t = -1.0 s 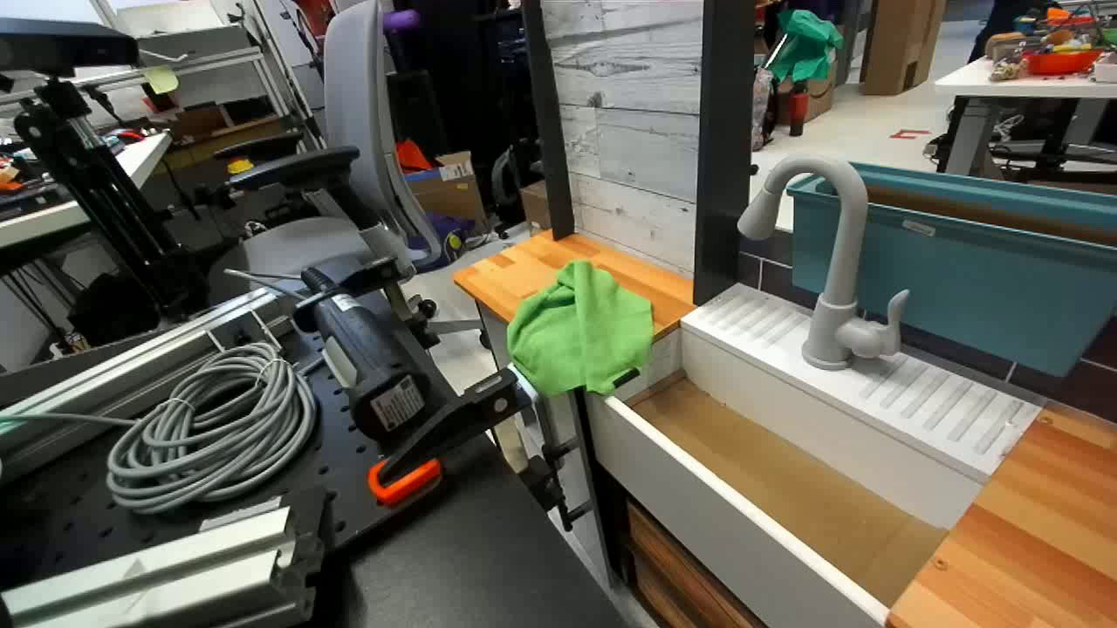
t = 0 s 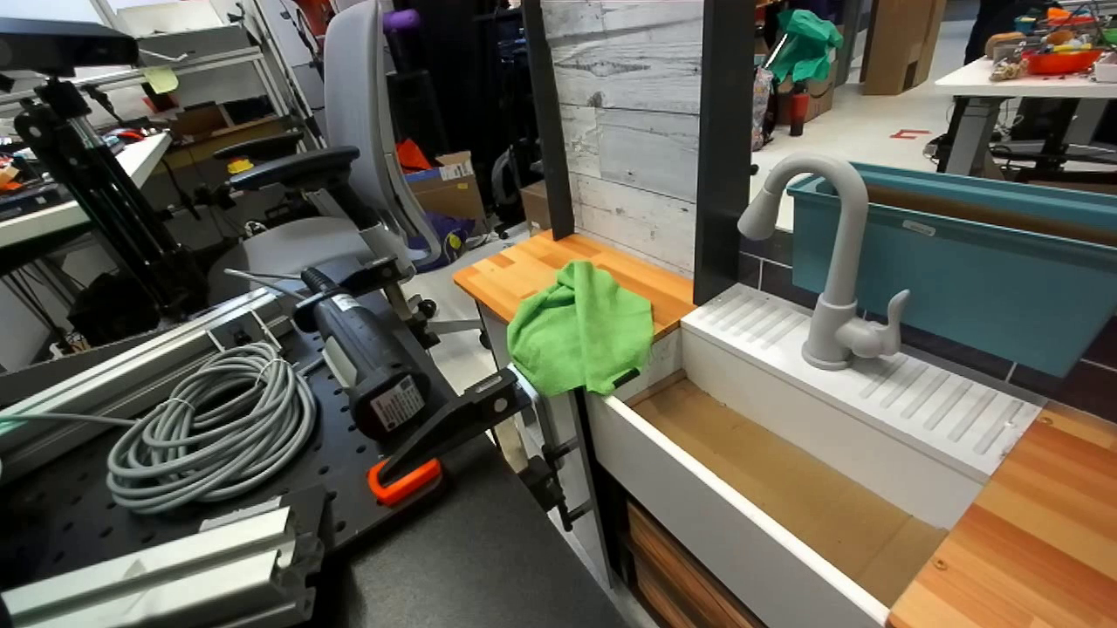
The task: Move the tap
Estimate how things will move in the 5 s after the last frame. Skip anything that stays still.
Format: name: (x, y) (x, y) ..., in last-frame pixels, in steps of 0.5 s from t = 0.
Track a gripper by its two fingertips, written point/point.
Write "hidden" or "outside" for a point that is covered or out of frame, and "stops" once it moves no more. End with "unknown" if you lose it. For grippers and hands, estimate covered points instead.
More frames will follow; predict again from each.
gripper: outside outside (781, 60)/outside (769, 110)/(763, 47) (789, 154)/(798, 91) (796, 190)/(812, 129) (802, 208)/(810, 174) (812, 209)/(812, 196) (811, 222)/(811, 221) (815, 225)/(815, 225) (837, 222)/(813, 206)

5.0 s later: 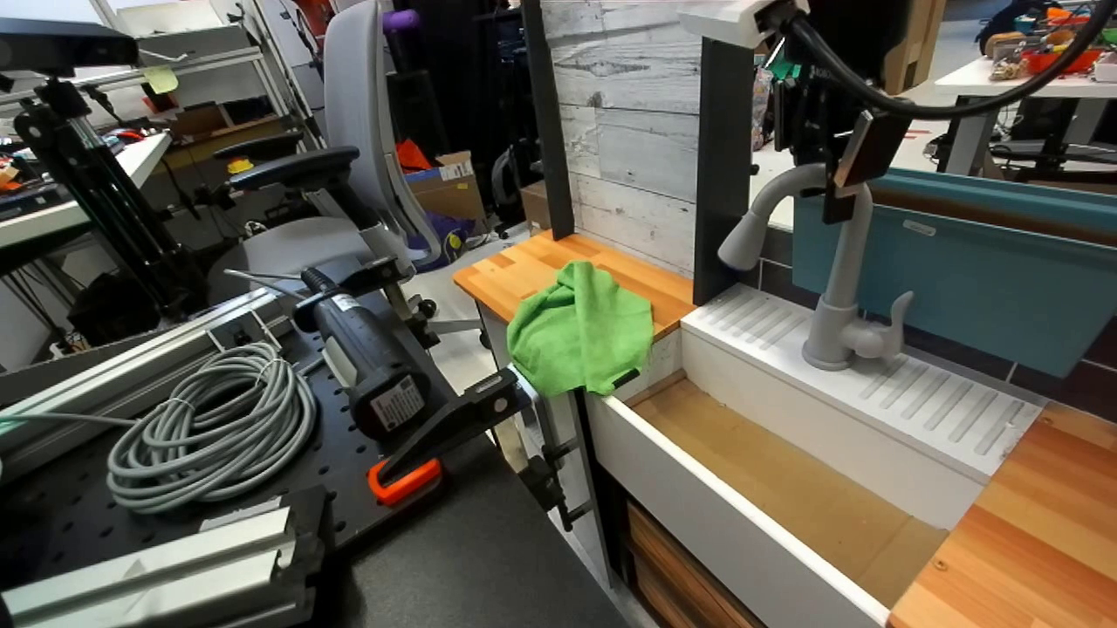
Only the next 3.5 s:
gripper: (837, 222)/(813, 206) (857, 228)/(797, 189) (834, 234)/(778, 190) (793, 227)/(770, 205) (793, 230)/(778, 218) (807, 239)/(787, 229) (820, 243)/(796, 235) (850, 250)/(778, 228)

